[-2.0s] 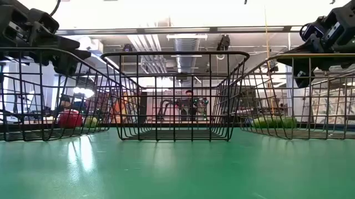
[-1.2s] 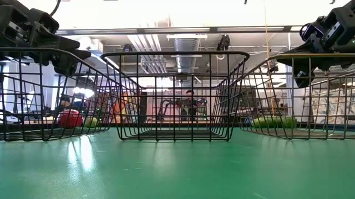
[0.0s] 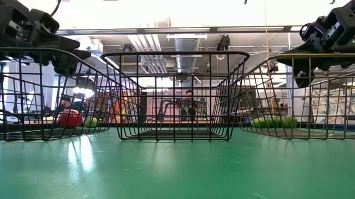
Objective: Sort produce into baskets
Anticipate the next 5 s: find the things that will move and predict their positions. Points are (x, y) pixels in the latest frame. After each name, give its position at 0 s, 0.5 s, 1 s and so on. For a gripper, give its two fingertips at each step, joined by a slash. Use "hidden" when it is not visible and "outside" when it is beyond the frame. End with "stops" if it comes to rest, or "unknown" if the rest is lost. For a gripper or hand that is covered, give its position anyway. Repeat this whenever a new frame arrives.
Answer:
robot's left gripper: (90, 54)/(82, 46) (87, 7)/outside outside outside outside outside outside outside outside outside outside

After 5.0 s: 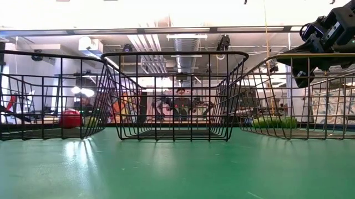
large green cucumber: hidden hidden (54, 55) (39, 79) (23, 103) (27, 118) (31, 123) stops
robot's left gripper: outside outside (45, 62)/(49, 63) (45, 99)/(41, 101) outside (11, 93)/outside (33, 36)/(28, 19) outside outside outside outside

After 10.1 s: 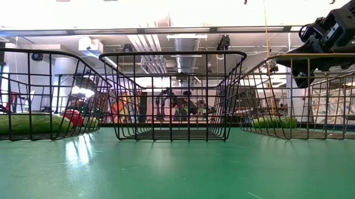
red tomato: hidden (166, 43) (174, 92) (181, 115) (183, 118) stops
robot's left gripper: outside (165, 43)/(172, 34) (177, 96)/(180, 95) (183, 115)/(184, 118) (190, 97)/(194, 96) (196, 39)/(201, 21) outside outside outside outside outside
robot's right gripper: (279, 78)/(279, 78) (279, 78)/(279, 78) (279, 78)/(279, 78) (279, 78)/(279, 78) (279, 76)/(279, 76) (284, 36)/(284, 36) outside outside outside outside outside

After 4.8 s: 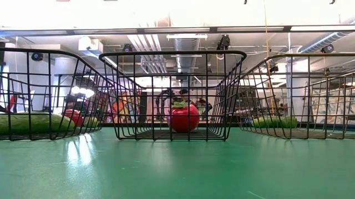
red tomato: hidden hidden hidden hidden (182, 74) (171, 92) (160, 110) (155, 117) stops
robot's left gripper: outside outside outside outside outside outside outside (116, 39)/(129, 31) (88, 81)/(102, 83) (69, 106)/(83, 113) (64, 114)/(79, 121)
robot's right gripper: outside/(4, 2) outside outside (193, 45)/(194, 53) (188, 98)/(185, 106) (181, 102)/(177, 111) (195, 1)/(185, 22) outside (329, 8)/(293, 34) (327, 29)/(293, 45) (330, 23)/(293, 39)

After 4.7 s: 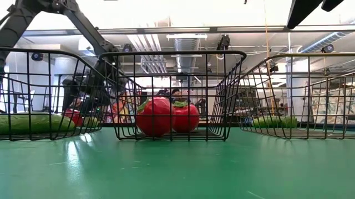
red tomato: (184, 118) (184, 118) (184, 118) (184, 118) (184, 118) (184, 118) (188, 118) (193, 118) stops
red tomato: (155, 117) (155, 117) (155, 117) (155, 117) (155, 117) (155, 117) (160, 117) (167, 117) stops
red tomato: (70, 119) (72, 115) (75, 111) (121, 64) (167, 55) (172, 84) (161, 103) (150, 114) (148, 117) stops
robot's left gripper: (64, 110)/(78, 117) (65, 117)/(80, 123) (67, 114)/(80, 119) (119, 74)/(129, 67) (168, 54)/(176, 40) (168, 96)/(179, 92) (161, 83)/(174, 77) (156, 5)/outside (122, 0)/outside (119, 4)/outside (119, 4)/outside
robot's right gripper: (329, 27)/(293, 43) (331, 18)/(295, 36) (330, 15)/(295, 34) (293, 27)/(272, 35) (278, 22)/(260, 33) (287, 17)/(265, 32) (281, 23)/(266, 33) (258, 60)/(256, 55) (266, 108)/(269, 106) (272, 129)/(276, 127) (271, 133)/(275, 130)

